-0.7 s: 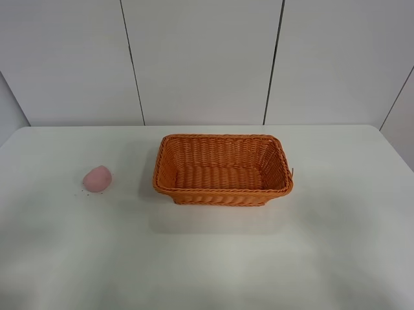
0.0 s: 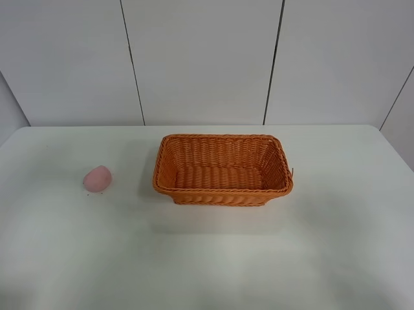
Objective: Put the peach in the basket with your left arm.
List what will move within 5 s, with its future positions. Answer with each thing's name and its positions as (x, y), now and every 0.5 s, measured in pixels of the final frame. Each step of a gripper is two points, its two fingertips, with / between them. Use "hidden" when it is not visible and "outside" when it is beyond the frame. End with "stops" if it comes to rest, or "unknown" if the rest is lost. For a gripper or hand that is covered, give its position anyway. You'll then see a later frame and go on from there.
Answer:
pink peach: (98, 179) (98, 179) (98, 179) (100, 165) (104, 146) (107, 128) (157, 146) (217, 175) (217, 180) stops
black gripper: outside outside (82, 172)/(111, 174) (87, 159)/(111, 161) (93, 141)/(112, 145) (99, 124)/(114, 129) (150, 142)/(162, 148) (209, 169)/(222, 176) (190, 155)/(220, 166) (129, 134)/(159, 140) (75, 116)/(105, 118)

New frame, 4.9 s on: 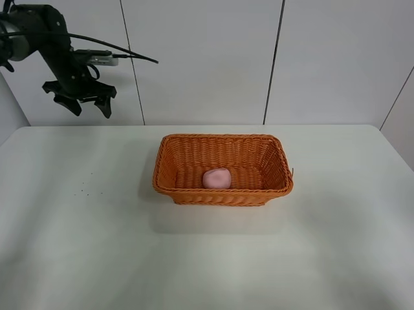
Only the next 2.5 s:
black gripper: (78, 116)/(108, 118) (59, 116)/(92, 117) (22, 136)/(51, 139) outside outside outside

